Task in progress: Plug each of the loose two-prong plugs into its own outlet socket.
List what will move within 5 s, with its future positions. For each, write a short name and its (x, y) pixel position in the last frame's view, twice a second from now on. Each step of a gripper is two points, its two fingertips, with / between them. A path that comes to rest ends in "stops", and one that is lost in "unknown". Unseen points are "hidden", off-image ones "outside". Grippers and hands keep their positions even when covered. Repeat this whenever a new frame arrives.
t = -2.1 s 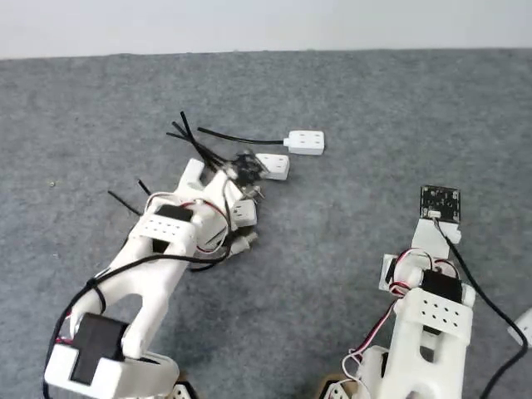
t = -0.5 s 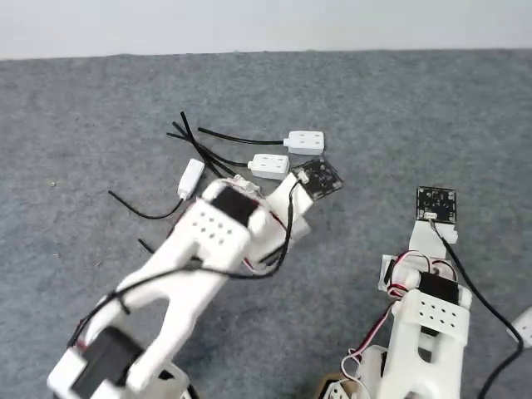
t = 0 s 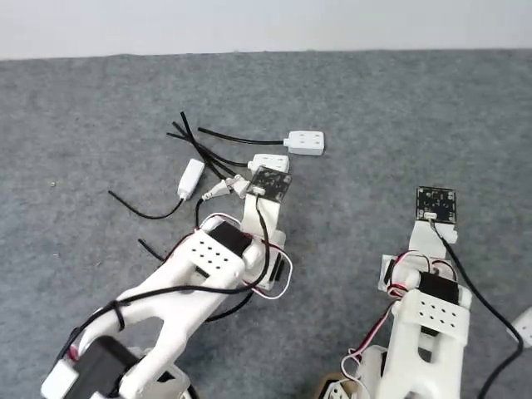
white outlet socket with black cord: (266, 262) (263, 263) (262, 263) (266, 261) (266, 254) (264, 246) (261, 238) (269, 248) (260, 249) (256, 247) (258, 242)
left gripper: (262, 249)/(278, 255) (258, 253)/(296, 268) (256, 254)/(292, 271) (262, 248)/(282, 260) (262, 241)/(278, 250) (260, 233)/(276, 242) (258, 225)/(274, 234) (265, 233)/(282, 238) (256, 234)/(276, 237) (251, 233)/(303, 244) (256, 228)/(281, 237)

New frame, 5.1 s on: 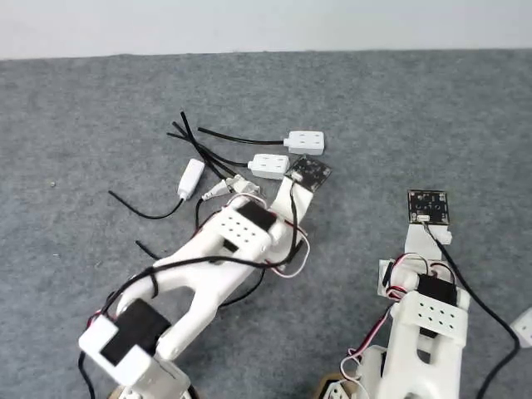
white outlet socket with black cord: (258, 241) (243, 249) (241, 249) (245, 245) (247, 244) (244, 237) (232, 230) (262, 242) (267, 245) stops
white two-prong plug with black cord: (210, 259) (199, 262) (195, 262) (194, 262) (194, 262) (194, 262) (194, 259) (197, 261) stops
left gripper: (258, 226)/(274, 235) (239, 227)/(256, 234) (237, 228)/(254, 234) (221, 225)/(238, 234) (223, 224)/(240, 234) (240, 220)/(257, 230) (229, 212)/(247, 219) (223, 213)/(239, 222) (228, 214)/(245, 224) (264, 234)/(281, 252) (268, 232)/(284, 249)

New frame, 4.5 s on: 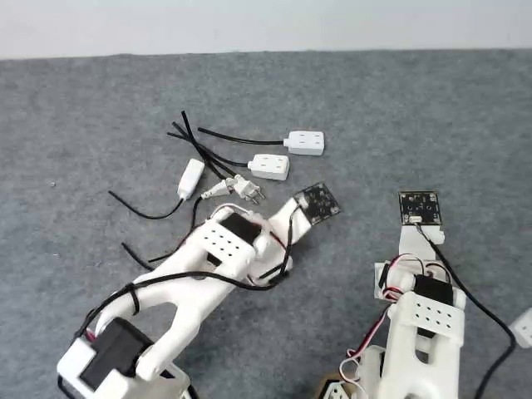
white outlet socket with black cord: (267, 245) (270, 246) (273, 247) (275, 248) stops
left gripper: (264, 234)/(281, 252) (268, 232)/(284, 249) (271, 231)/(288, 245) (272, 229)/(292, 241) (267, 228)/(298, 234) (261, 226)/(303, 227) (261, 227)/(310, 229) (265, 231)/(319, 242) (267, 231)/(321, 245) (268, 228)/(314, 239) (269, 225)/(307, 233)

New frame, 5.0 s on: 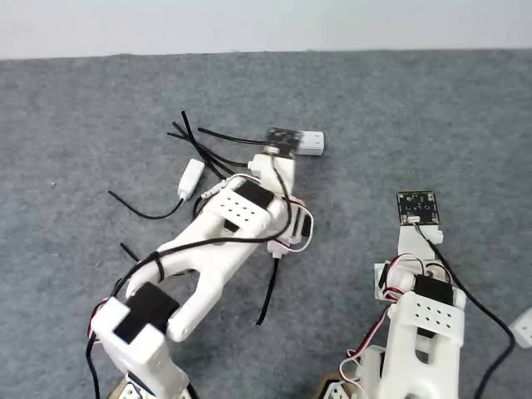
white outlet socket with black cord: (278, 249) (278, 249) (278, 249) (278, 248) (278, 247) (278, 247) (279, 247) (276, 248) (268, 251) (260, 254) (258, 254)
left gripper: (269, 225)/(307, 233) (269, 226)/(303, 233) (269, 227)/(300, 234) (270, 227)/(300, 234) (272, 227)/(303, 234) (272, 227)/(302, 234) (273, 228)/(305, 236) (271, 229)/(303, 238) (266, 228)/(293, 236) (260, 227)/(283, 234) (263, 219)/(282, 228)

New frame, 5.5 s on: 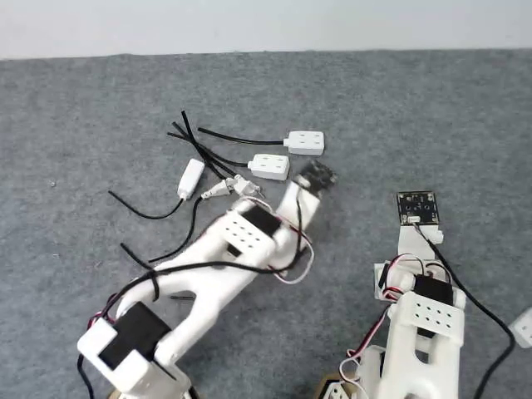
white outlet socket with black cord: (262, 253) (247, 249) (243, 244) (244, 242) (254, 246) (257, 247) (257, 247) (257, 247) (257, 247) (249, 243) (258, 237)
left gripper: (267, 238)/(283, 247) (248, 232)/(265, 240) (242, 230)/(260, 237) (243, 227)/(261, 234) (233, 200)/(250, 206) (243, 229)/(260, 239) (235, 240)/(253, 252) (239, 255)/(283, 278) (250, 229)/(285, 252) (251, 223)/(270, 236) (250, 214)/(267, 212)

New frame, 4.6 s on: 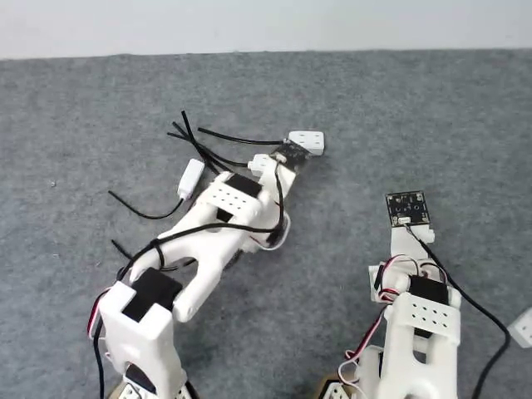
white outlet socket with black cord: (247, 242) (260, 236) (258, 246) stops
white two-prong plug with black cord: (190, 256) (190, 256) (190, 256) (190, 256) (190, 256) (190, 256) (190, 256) (190, 256) (193, 252) (232, 234) (376, 223)
white two-prong plug with black cord: (202, 209) (202, 209) (202, 209) (202, 209) hidden (202, 209) (202, 209) (202, 209) (204, 210) (213, 213) (223, 219)
left gripper: (250, 224)/(267, 234) (249, 211)/(268, 207) (249, 221)/(296, 218) (245, 218)/(294, 220) (190, 223)/(211, 224) (97, 257)/(115, 251) (49, 287)/(63, 278) (29, 299)/(42, 289) (30, 299)/(43, 289) (34, 298)/(48, 288) (40, 295)/(53, 285)
right gripper: (399, 283)/(411, 283) (399, 283)/(411, 283) (399, 283)/(411, 283) (399, 283)/(411, 283) (388, 279)/(400, 277) (339, 274)/(349, 264) (258, 274)/(262, 251) (210, 264)/(207, 239) (209, 257)/(208, 244) (246, 247)/(252, 237) (385, 257)/(395, 252)

